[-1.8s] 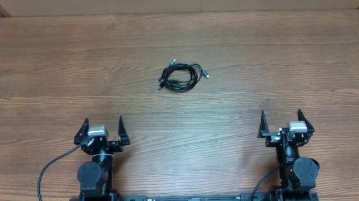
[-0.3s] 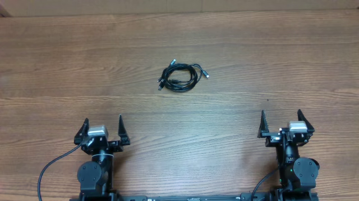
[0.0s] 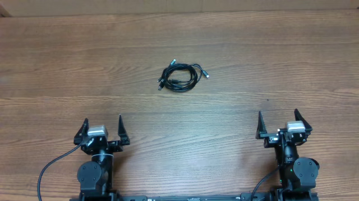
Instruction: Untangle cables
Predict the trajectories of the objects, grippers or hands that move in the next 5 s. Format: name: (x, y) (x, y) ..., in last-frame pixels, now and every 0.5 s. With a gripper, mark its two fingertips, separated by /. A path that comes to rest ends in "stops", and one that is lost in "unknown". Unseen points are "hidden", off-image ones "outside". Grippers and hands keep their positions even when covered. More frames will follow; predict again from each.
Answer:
black cable 2: (179, 77) (179, 77) (179, 77) (179, 77) (179, 77) (179, 77) (179, 77) (179, 77) (179, 77) (173, 76) (174, 72)
black cable 3: (179, 77) (179, 77) (179, 77) (179, 77) (179, 77) (179, 77) (179, 77) (179, 77) (179, 77) (173, 76) (174, 72)
robot's left gripper: (88, 120)/(119, 117) (90, 119)/(120, 117) (103, 110)/(134, 112) (129, 70)/(161, 79) (139, 67)/(169, 76) (140, 65)/(168, 66) (141, 67)/(169, 67) (141, 67)/(167, 66) (142, 77)/(167, 77) (155, 73)/(155, 73) (161, 54)/(161, 54)
robot's right gripper: (261, 114)/(293, 110) (257, 115)/(288, 110) (254, 113)/(284, 108) (263, 93)/(295, 91) (263, 93)/(294, 92) (264, 89)/(297, 88) (264, 93)/(296, 92) (264, 95)/(296, 95) (262, 96)/(294, 97) (261, 96)/(292, 96) (259, 95)/(290, 96)

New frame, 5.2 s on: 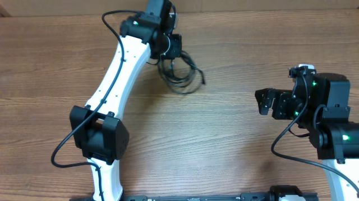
black cable 1: (181, 71) (203, 71) (216, 73) (207, 70) (208, 68) (206, 65) (202, 65) (200, 67) (201, 65) (201, 65) (197, 102)
black cable 2: (177, 69) (198, 64) (209, 65) (199, 63) (202, 60) (200, 57) (196, 59) (191, 60) (192, 58) (194, 59) (184, 91)
black cable 3: (177, 69) (198, 64) (209, 65) (199, 63) (202, 60) (200, 57) (194, 59) (188, 60) (190, 58) (192, 59) (184, 91)
robot's left gripper: (175, 52)/(175, 52) (194, 44)/(194, 44) (201, 44)/(201, 44) (195, 44)/(195, 44) (199, 40)/(199, 40) (198, 37)/(198, 37) (197, 38)/(197, 38) (195, 38)/(196, 38) (195, 37)/(195, 37) (194, 38)/(195, 38) (178, 38)/(197, 36)
robot's right gripper: (258, 94)/(288, 95) (255, 87)/(283, 87) (237, 74)/(260, 69) (217, 75)/(235, 67) (198, 78)/(216, 71) (196, 72)/(215, 67) (197, 51)/(215, 52) (194, 54)/(211, 57) (196, 52)/(212, 53) (198, 44)/(217, 37) (199, 52)/(219, 44)

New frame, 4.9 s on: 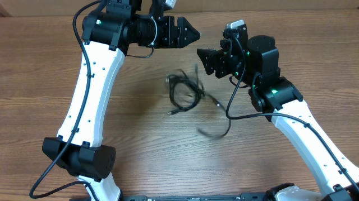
black cable 1: (197, 102) (196, 102) (195, 102) (195, 102) (195, 102) (198, 93) (209, 66) (217, 63) (217, 66) (225, 63) (236, 57)
black cable 2: (185, 92) (182, 91) (181, 91) (181, 91) (181, 91) (185, 81) (196, 51) (205, 49) (205, 54) (190, 56) (173, 57)
black cable 3: (185, 92) (182, 91) (181, 91) (181, 91) (181, 91) (184, 81) (193, 50) (200, 47) (199, 51) (186, 52) (170, 52)
robot's left gripper: (181, 37)/(199, 36) (150, 33)/(174, 32) (136, 33)/(164, 32) (134, 38)/(164, 37) (134, 41)/(163, 39) (127, 39)/(160, 39) (119, 36)/(155, 38) (166, 36)/(192, 36) (188, 40)/(200, 29) (184, 44)/(184, 44) (131, 47)/(131, 47)
robot's right gripper: (199, 51)/(219, 43) (198, 70)/(217, 69) (173, 91)/(194, 90) (181, 101)/(194, 86) (190, 94)/(190, 94) (193, 84)/(193, 84) (206, 26)/(206, 26) (214, 22)/(214, 22) (215, 24)/(215, 24) (230, 19)/(230, 19) (300, 13)/(300, 13)

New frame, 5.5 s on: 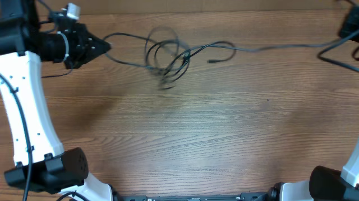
black cable 1: (247, 51) (286, 73) (325, 95) (300, 74) (247, 51) (231, 65) (234, 77) (236, 84) stops
black cable 2: (156, 58) (107, 82) (58, 106) (89, 97) (139, 78) (143, 78) (152, 77) (155, 76) (152, 73) stops
black cable 3: (154, 53) (99, 72) (44, 92) (85, 75) (150, 54) (158, 60) (169, 60) (172, 58) (166, 54) stops
robot's left gripper: (106, 46)/(106, 46) (79, 51)/(80, 51) (20, 61)/(20, 61) (71, 31)/(71, 31) (122, 12)/(122, 12) (148, 17)/(148, 17) (156, 11)/(156, 11) outside outside outside (125, 23)/(125, 23)
robot's right gripper: outside outside outside (327, 4)/(327, 4) (260, 1)/(260, 1) (265, 8)/(273, 7) (235, 30)/(266, 18) (220, 60)/(236, 39) (207, 76)/(215, 53) (200, 71)/(200, 71) (223, 30)/(223, 30)

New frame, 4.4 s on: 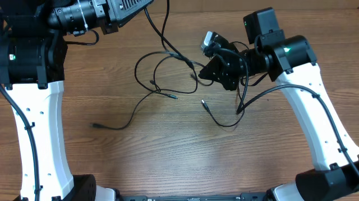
black cable 2: (154, 75) (150, 74) (153, 74) (155, 75) (145, 75) (167, 66) (179, 53) (170, 55) (159, 56) (142, 59) (141, 69)
black cable 3: (168, 56) (171, 51) (163, 62) (155, 72) (149, 77) (157, 51) (174, 35) (163, 33) (150, 33) (129, 40) (128, 48)
robot's left gripper: outside (130, 15)/(130, 15) (110, 42)/(110, 42) (116, 62)/(116, 62) (108, 64)/(109, 64) (149, 24)/(149, 24) outside outside outside outside outside
robot's right gripper: (200, 75)/(200, 75) (216, 42)/(216, 42) outside outside outside (289, 15)/(304, 15) (223, 57)/(233, 43) (198, 71)/(204, 55) (187, 74)/(193, 57) (183, 64)/(189, 47) (178, 58)/(184, 44)

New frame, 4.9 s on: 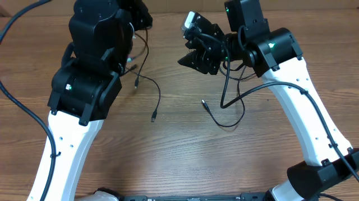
black cable 2: (140, 70) (145, 64) (150, 59) (147, 59) (156, 59) (137, 63) (133, 64) (145, 63) (140, 68) (155, 59) (146, 75)
black cable 3: (126, 47) (137, 48) (147, 48) (139, 49) (145, 50) (127, 56) (119, 57) (135, 54) (136, 60) (144, 48) (123, 56)
robot's left gripper: outside outside outside outside outside outside outside outside outside outside (92, 2)/(92, 2)
robot's right gripper: (179, 61)/(185, 47) (170, 53)/(175, 37) (166, 56)/(171, 39) (155, 62)/(160, 43) (160, 59)/(160, 59) (177, 45)/(178, 44) (157, 57)/(173, 26) (145, 58)/(156, 33) (141, 55)/(141, 55) (164, 46)/(164, 46) (212, 13)/(212, 13)

